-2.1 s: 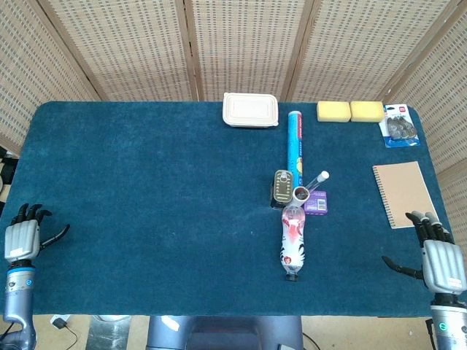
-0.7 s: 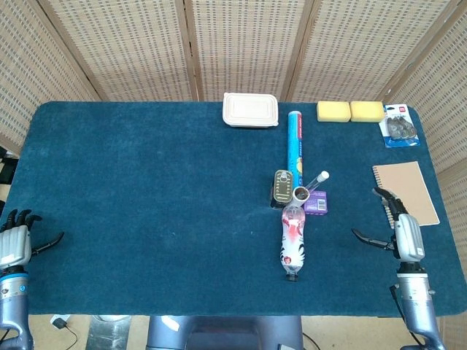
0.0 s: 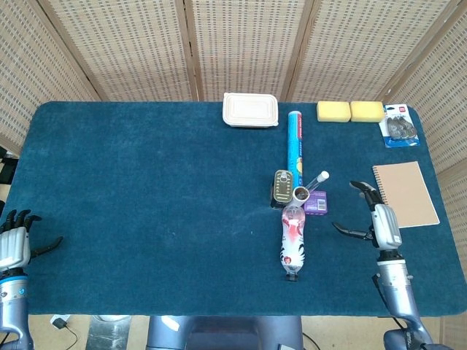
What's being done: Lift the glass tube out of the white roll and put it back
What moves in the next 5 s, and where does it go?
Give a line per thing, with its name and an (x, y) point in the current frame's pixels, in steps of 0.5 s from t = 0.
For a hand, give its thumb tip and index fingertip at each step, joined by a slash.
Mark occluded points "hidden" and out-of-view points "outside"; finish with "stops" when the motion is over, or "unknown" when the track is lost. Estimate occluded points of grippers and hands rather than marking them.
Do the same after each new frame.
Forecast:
left robot hand: (62, 238)/(41, 219) (61, 238)/(40, 219) (60, 238)/(38, 219) (56, 239)/(33, 222) (51, 242)/(27, 225) (47, 244)/(22, 227) stops
right robot hand: (333, 223)/(351, 182) (326, 218)/(342, 177) (315, 213)/(329, 172) (307, 211)/(322, 171) (301, 209)/(312, 169) (299, 208)/(306, 170) (302, 204)/(308, 170) (304, 199)/(310, 174) (303, 196)/(311, 178) (302, 194)/(312, 180) (303, 194)/(313, 182)

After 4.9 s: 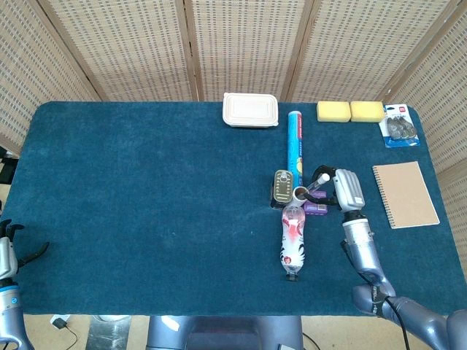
glass tube with white cap: (312, 188) (312, 191) (312, 192) (312, 194) (310, 196) (307, 198) (306, 197) (306, 193) (305, 190) (306, 185) (308, 185)
right robot hand: (303, 194)/(312, 182) (302, 195)/(314, 184) (301, 193)/(314, 185) (300, 192)/(315, 186) (298, 194)/(311, 188) (293, 196)/(305, 190) (292, 193)/(305, 189) (291, 188)/(305, 184) (289, 184)/(304, 180) (290, 178)/(305, 176) (292, 179)/(306, 176)

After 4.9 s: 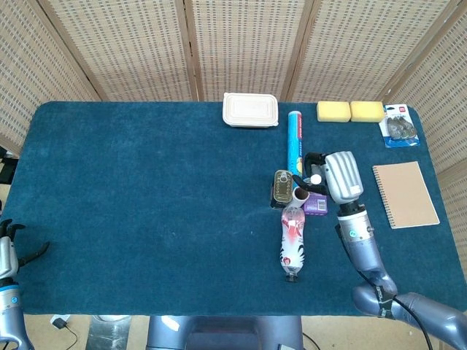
glass tube with white cap: (309, 183) (305, 195) (346, 170) (358, 174) (366, 178) (366, 180) (360, 186) (365, 186) (384, 176) (371, 188) (385, 189)
right robot hand: (293, 176)/(308, 173) (287, 192)/(301, 188) (330, 161)/(345, 160) (341, 163)/(357, 163) (350, 168)/(365, 168) (351, 169)/(366, 169) (345, 178)/(358, 177) (352, 178)/(364, 177) (369, 166)/(383, 164) (355, 181)/(369, 180) (370, 179)/(384, 179)

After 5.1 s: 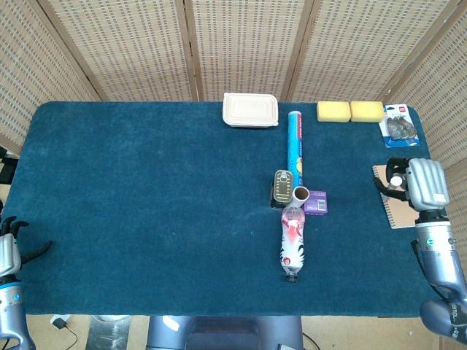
glass tube with white cap: (390, 189) (364, 193) (351, 185) (333, 187) (301, 198) (303, 190) (314, 183) (308, 191) (307, 194) (314, 184) (309, 181)
right robot hand: (374, 178)/(389, 177) (350, 187)/(362, 185) (336, 176)/(350, 174) (317, 178)/(332, 176) (284, 196)/(297, 190) (290, 186)/(300, 182) (301, 177)/(313, 174) (293, 187)/(306, 183) (293, 189)/(304, 186) (299, 177)/(313, 174) (294, 171)/(308, 168)

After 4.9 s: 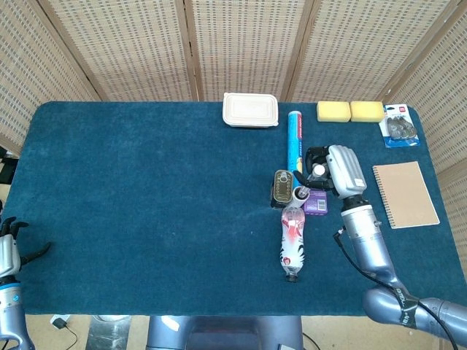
glass tube with white cap: (310, 182) (305, 181) (305, 181) (308, 181) (308, 183) (304, 187) (302, 190) stops
right robot hand: (295, 171)/(309, 168) (290, 171)/(303, 168) (290, 171)/(303, 168) (294, 172)/(306, 169) (294, 174)/(306, 172) (290, 177)/(302, 175) (288, 182)/(301, 179) (287, 184)/(299, 180) (288, 186)/(299, 181) (289, 187)/(295, 175) (291, 189)/(293, 168)

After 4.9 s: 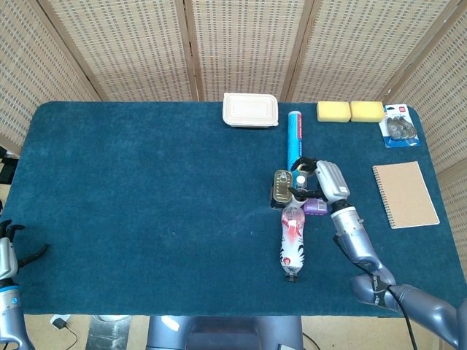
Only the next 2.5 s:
left robot hand: (47, 245)/(24, 227) (50, 244)/(28, 225) (60, 238)/(39, 218) (73, 233)/(55, 211) (83, 229)/(68, 206) (83, 229)/(68, 206)
right robot hand: (290, 189)/(292, 169) (296, 189)/(298, 161) (314, 187)/(317, 154) (350, 215)/(354, 180) (381, 246)/(386, 209) (393, 284)/(397, 241)

